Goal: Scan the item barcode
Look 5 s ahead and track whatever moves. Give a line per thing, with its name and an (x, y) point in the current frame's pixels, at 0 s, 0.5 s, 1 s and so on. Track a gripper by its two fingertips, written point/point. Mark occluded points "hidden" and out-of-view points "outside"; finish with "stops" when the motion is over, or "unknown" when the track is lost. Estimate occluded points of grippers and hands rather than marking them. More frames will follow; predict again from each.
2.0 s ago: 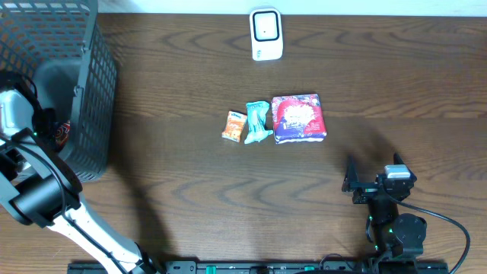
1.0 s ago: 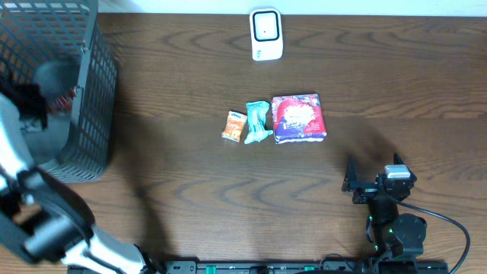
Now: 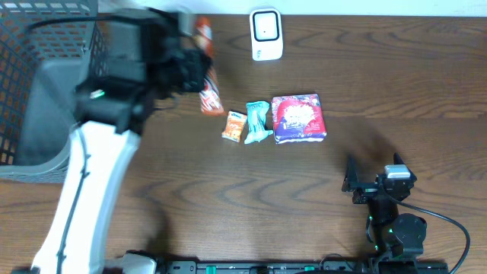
red candy bar: (207, 66) (217, 101) (215, 114) (215, 113) (214, 126) stops
robot's left gripper: (210, 64)/(211, 64) (218, 96)/(219, 97) (213, 111)/(214, 111) (214, 108)/(215, 108) (206, 119)/(220, 120) (187, 94)/(225, 95) (152, 131)/(199, 130) (129, 156)/(177, 142) (102, 160)/(144, 133) (98, 161)/(139, 132) (98, 161)/(139, 132)
robot's right gripper: (350, 156)/(392, 154) (350, 156)/(392, 154) (350, 156)/(392, 154) (350, 156)/(392, 154) (350, 156)/(392, 154) (350, 156)/(392, 154) (350, 156)/(392, 154) (350, 156)/(392, 154) (350, 156)/(392, 154) (343, 156)/(381, 154) (338, 157)/(354, 157)

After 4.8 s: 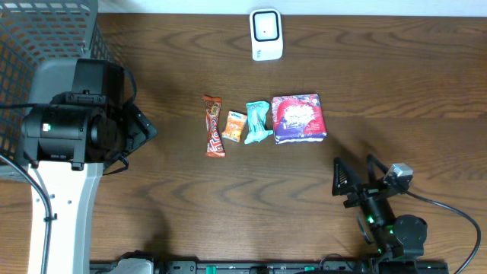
robot's right gripper: (336, 158)/(363, 156) (347, 158)/(359, 147) (347, 152)/(371, 141) (332, 134)/(361, 127) (321, 129)/(351, 127) (317, 122)/(346, 125) (317, 122)/(346, 125) (320, 123)/(350, 127) (323, 122)/(354, 127) (315, 120)/(344, 127) (310, 114)/(340, 120)

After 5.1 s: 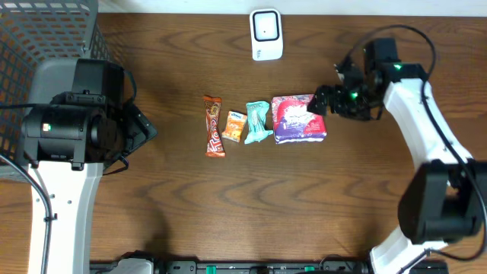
purple and pink packet: (298, 119) (298, 119) (300, 120) (309, 121) (321, 120) (333, 119) (313, 122) (292, 124) stops
robot's right gripper: (308, 108)/(338, 113) (302, 114)/(322, 116) (308, 123)/(308, 123) (332, 114)/(333, 114) (364, 116)/(364, 116) (318, 118)/(334, 116) (271, 123)/(304, 115) (276, 96)/(314, 90) (299, 89)/(337, 89) (294, 104)/(329, 106) (299, 99)/(334, 102)

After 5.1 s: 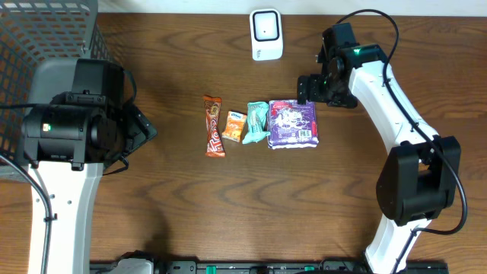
purple and pink packet: (292, 124) (292, 124) (292, 124) (292, 124) (291, 125) (293, 126) (336, 126) (370, 123) (350, 126) (332, 128) (303, 131)
robot's right gripper: (299, 99)/(334, 102) (301, 99)/(336, 101) (298, 107)/(327, 111) (300, 118)/(313, 123) (303, 120)/(307, 122) (308, 121)/(308, 121) (343, 110)/(343, 110) (382, 108)/(382, 108) (364, 113)/(364, 113) (298, 116)/(330, 110) (284, 99)/(321, 95)

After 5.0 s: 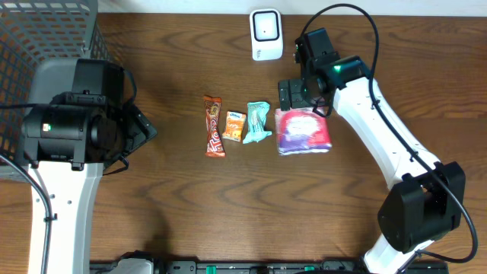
robot's right gripper: (284, 99)/(321, 95) (315, 95)/(352, 99) (320, 97)/(356, 102) (320, 97)/(356, 102) (320, 97)/(356, 102) (319, 96)/(355, 101) (323, 96)/(360, 101) (315, 105)/(350, 108) (298, 120)/(322, 123) (307, 135)/(307, 135) (306, 133)/(307, 133)

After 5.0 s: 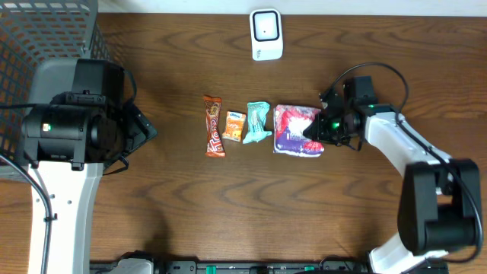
purple and pink packet: (298, 131) (298, 102) (293, 68) (269, 15) (270, 17) (271, 19) (332, 27) (437, 49) (442, 67) (446, 81) (446, 81)
robot's right gripper: (306, 133)/(307, 133) (308, 103)/(309, 103) (305, 66)/(306, 66) (279, 19)/(280, 19) (280, 24)/(281, 24) (281, 23)/(281, 24) (347, 30)/(348, 31) (445, 57)/(446, 59) (463, 59)/(467, 80) (483, 48)/outside (472, 34)/(483, 73)

